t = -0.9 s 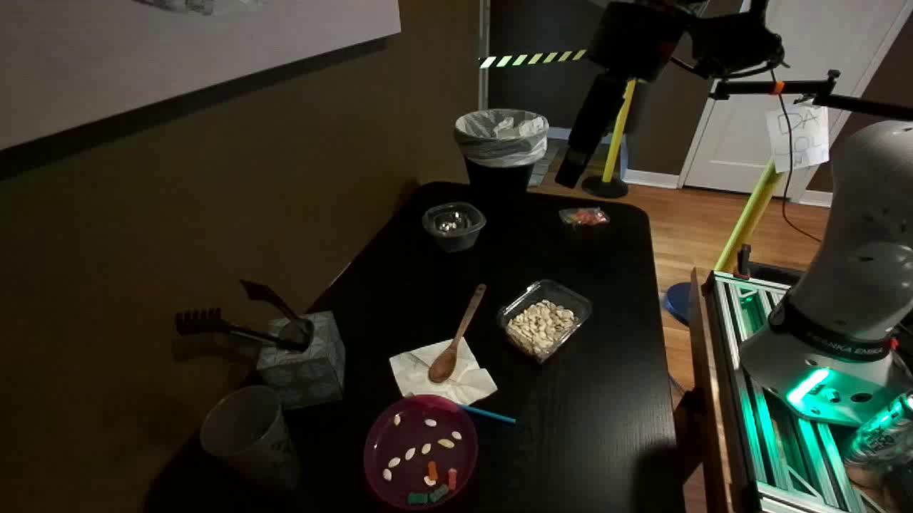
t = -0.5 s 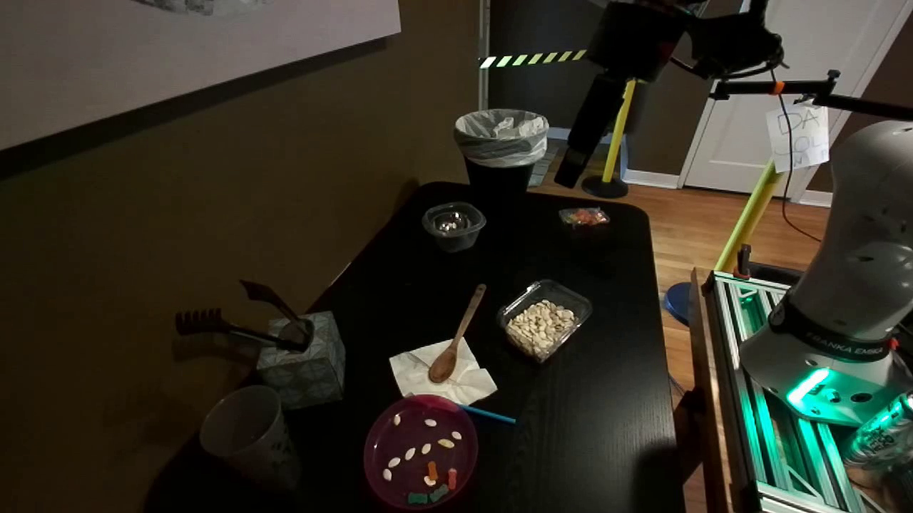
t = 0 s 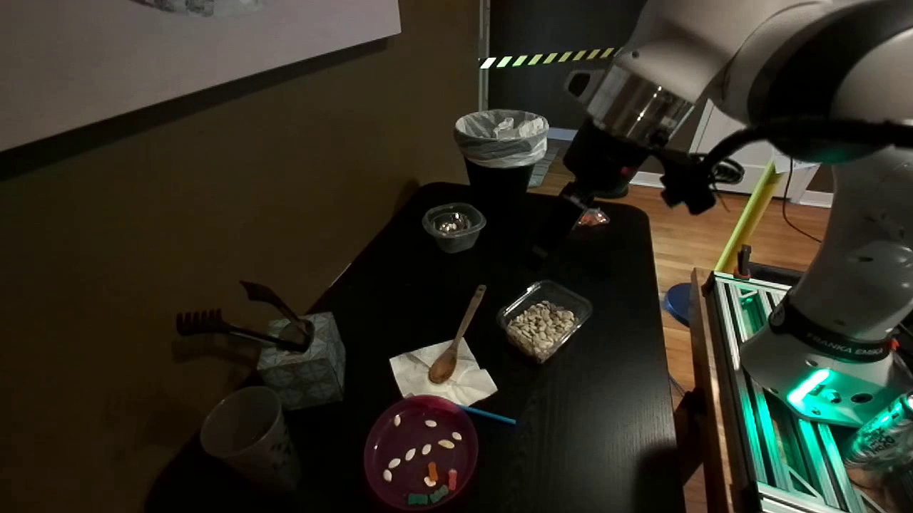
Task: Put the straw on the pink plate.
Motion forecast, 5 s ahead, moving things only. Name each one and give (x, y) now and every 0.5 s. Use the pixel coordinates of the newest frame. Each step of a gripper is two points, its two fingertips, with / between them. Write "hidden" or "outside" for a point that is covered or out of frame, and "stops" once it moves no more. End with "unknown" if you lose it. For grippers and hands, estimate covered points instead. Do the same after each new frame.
blue straw: (465, 408) (465, 408) (465, 408) (465, 408) (465, 408) (465, 408) (465, 408) (465, 408) (461, 407) (456, 378) (475, 410)
gripper: (547, 239)/(530, 266) (558, 331)/(536, 375) (568, 354)/(550, 401) (557, 345)/(542, 391) (529, 379)/(518, 426) (522, 385)/(511, 431) (512, 390)/(500, 428) (507, 413)/(503, 429) (500, 424)/(498, 428) (494, 392)/(492, 396) (519, 421)/(518, 426)

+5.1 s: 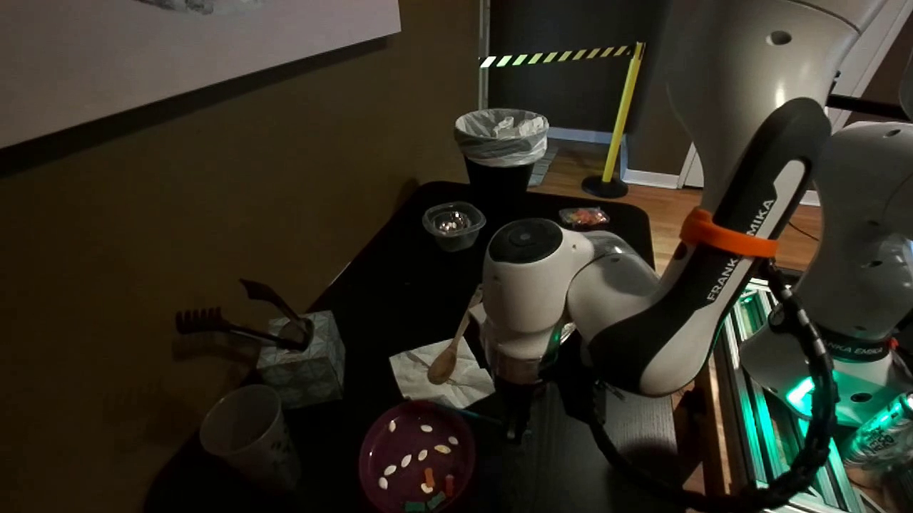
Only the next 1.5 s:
blue straw: (478, 415) (460, 427) (442, 440) (428, 450)
gripper: (519, 428)/(518, 433) (482, 431)/(481, 437) (470, 427)/(469, 431) (467, 453)/(464, 467)

